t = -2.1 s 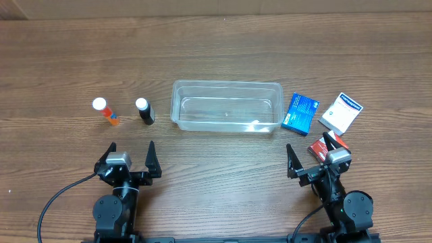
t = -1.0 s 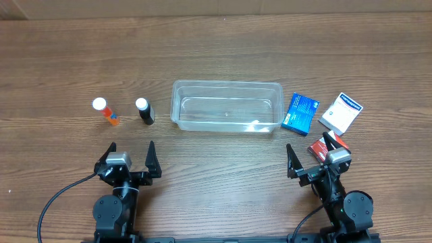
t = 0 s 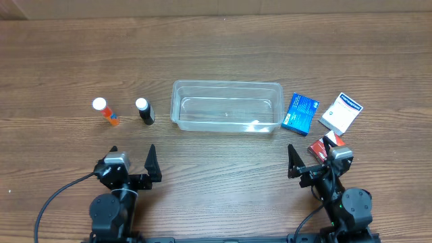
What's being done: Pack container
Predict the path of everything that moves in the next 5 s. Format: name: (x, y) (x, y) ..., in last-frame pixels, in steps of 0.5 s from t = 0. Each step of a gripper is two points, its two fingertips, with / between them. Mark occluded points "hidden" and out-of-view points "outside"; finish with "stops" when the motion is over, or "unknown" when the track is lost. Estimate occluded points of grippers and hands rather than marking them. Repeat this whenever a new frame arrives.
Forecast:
dark bottle with white cap: (145, 111) (145, 111) (145, 111) (145, 111) (145, 111) (145, 111) (145, 111) (151, 92) (168, 84) (188, 101) (184, 101)
robot's left gripper: (117, 147)/(152, 146) (107, 138)/(145, 133) (102, 107)/(143, 100) (123, 101)/(157, 95) (132, 111)/(157, 107) (136, 112)/(153, 109) (140, 112)/(148, 111) (140, 100)/(149, 99) (175, 89)/(185, 88) (185, 102)/(193, 102) (179, 99)/(191, 99)
robot's right gripper: (291, 146)/(323, 138) (294, 130)/(330, 126) (293, 134)/(328, 135) (304, 133)/(339, 138) stops

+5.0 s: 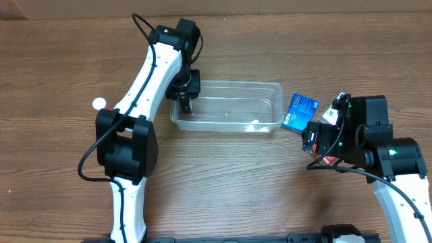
orange tube with white cap: (107, 112) (107, 112) (107, 112) (107, 112) (109, 111) (130, 107) (181, 109) (180, 113) stops
robot's left gripper: (178, 99)/(192, 99) (160, 93)/(181, 91) (59, 108)/(94, 87) (90, 118)/(119, 103) (104, 113)/(111, 110) (129, 100)/(136, 98) (175, 111)/(182, 111) (175, 116)/(188, 116) (154, 89)/(192, 89) (107, 98)/(155, 92) (116, 105)/(160, 100)
robot's right gripper: (304, 135)/(339, 140) (304, 135)/(339, 140) (304, 135)/(339, 140) (304, 135)/(339, 140) (304, 135)/(339, 140) (304, 135)/(339, 140) (304, 135)/(339, 140) (304, 135)/(339, 140) (301, 137)/(335, 142) (305, 97)/(339, 108) (289, 107)/(319, 119)

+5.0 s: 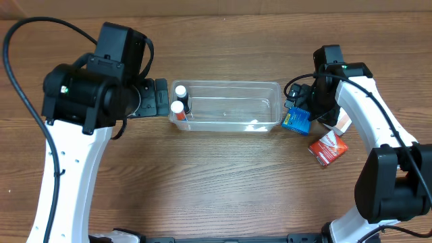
blue VapoDrops box: (300, 113) (300, 113) (300, 113) (301, 114) (310, 85) (238, 103) (219, 108) stops
robot's right gripper: (289, 107)/(319, 119) (290, 106)/(319, 119) (286, 114)/(314, 125) (290, 116)/(311, 125) (297, 84)/(322, 93) (246, 97)/(274, 96) (250, 106)/(276, 105) (347, 64)/(381, 83) (333, 100)/(363, 116) (329, 105)/(357, 119) (328, 112)/(350, 123)

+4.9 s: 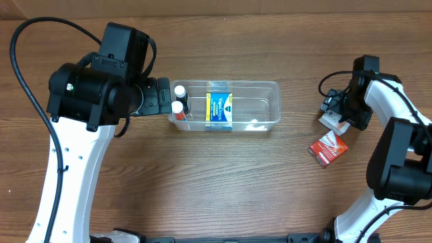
white Hansaplast box: (341, 113) (340, 112) (267, 76) (250, 107) stops
red medicine box: (328, 148) (328, 148) (328, 148) (328, 148) (328, 148) (328, 148) (328, 148) (328, 148) (327, 149) (303, 90) (261, 99)
robot's right gripper: (327, 111)/(352, 124) (328, 107)/(349, 117) (256, 86)/(281, 84) (240, 109)/(263, 106) (247, 97)/(280, 94) (350, 90)/(382, 116) (321, 139)/(348, 159) (319, 136)/(345, 156) (320, 143)/(337, 156) (287, 81)/(311, 85) (249, 99)/(272, 97)

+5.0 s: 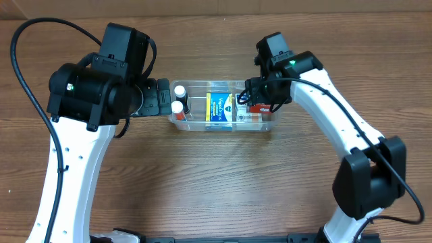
robot's left gripper: (119, 105)/(163, 100) (119, 105)/(163, 100) (119, 88)/(161, 81) (122, 91)/(166, 88) (108, 161)/(150, 162) (107, 163)/(149, 163) (88, 176)/(129, 167) (99, 140)/(137, 135) (113, 144)/(148, 141) stops
robot's right gripper: (249, 99)/(272, 97) (244, 105)/(275, 102) (299, 62)/(336, 69) (318, 79)/(356, 90) (316, 138)/(352, 148) (316, 138)/(352, 148) (316, 138)/(352, 148) (316, 138)/(351, 149) (316, 138)/(351, 149) (316, 138)/(351, 149) (309, 146)/(345, 145)

